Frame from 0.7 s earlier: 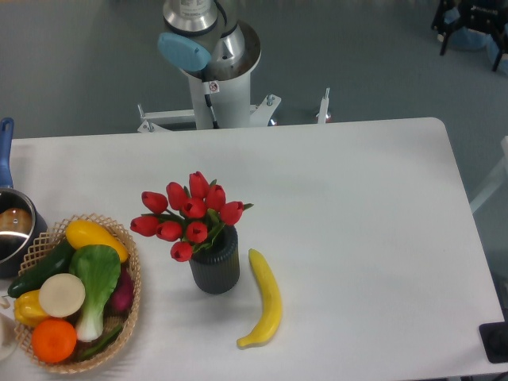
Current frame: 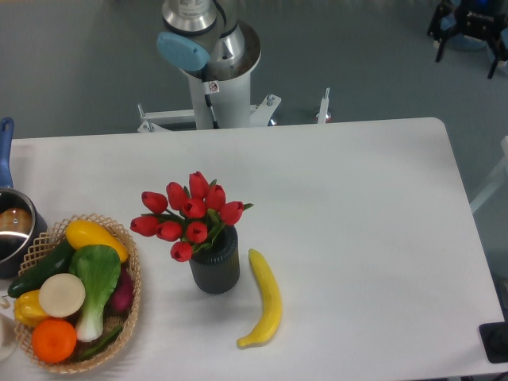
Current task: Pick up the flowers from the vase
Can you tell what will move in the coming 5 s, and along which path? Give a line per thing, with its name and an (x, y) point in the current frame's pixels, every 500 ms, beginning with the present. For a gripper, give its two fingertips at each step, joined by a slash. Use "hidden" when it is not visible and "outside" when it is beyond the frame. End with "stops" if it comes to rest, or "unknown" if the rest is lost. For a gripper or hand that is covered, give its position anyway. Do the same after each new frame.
gripper: (490, 75)/(441, 61) (474, 93)/(424, 81) (440, 113)/(390, 103) (387, 161)/(338, 146) (341, 184)/(296, 163) (295, 201)/(255, 174) (257, 217)/(221, 185) (234, 235)/(200, 200) (208, 243)/(179, 207) (204, 245)/(174, 207) (198, 243)/(178, 218)

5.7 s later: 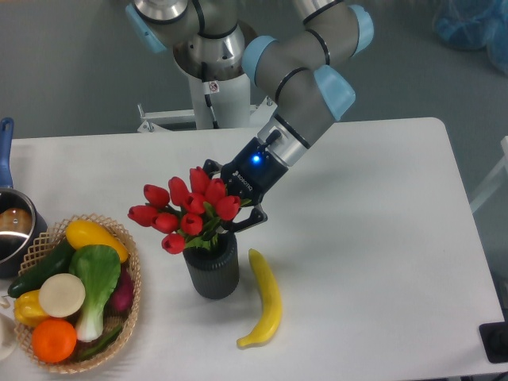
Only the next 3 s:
red tulip bouquet: (189, 212) (194, 200) (198, 189) (194, 170) (196, 145) (249, 134) (329, 152)
dark ribbed vase: (212, 264) (217, 260) (221, 257) stops
gripper: (206, 239)/(190, 221) (231, 236)/(212, 218) (229, 225)/(208, 206) (205, 197)/(182, 176) (208, 178)/(183, 157) (260, 169)/(230, 149) (386, 184)/(355, 175)

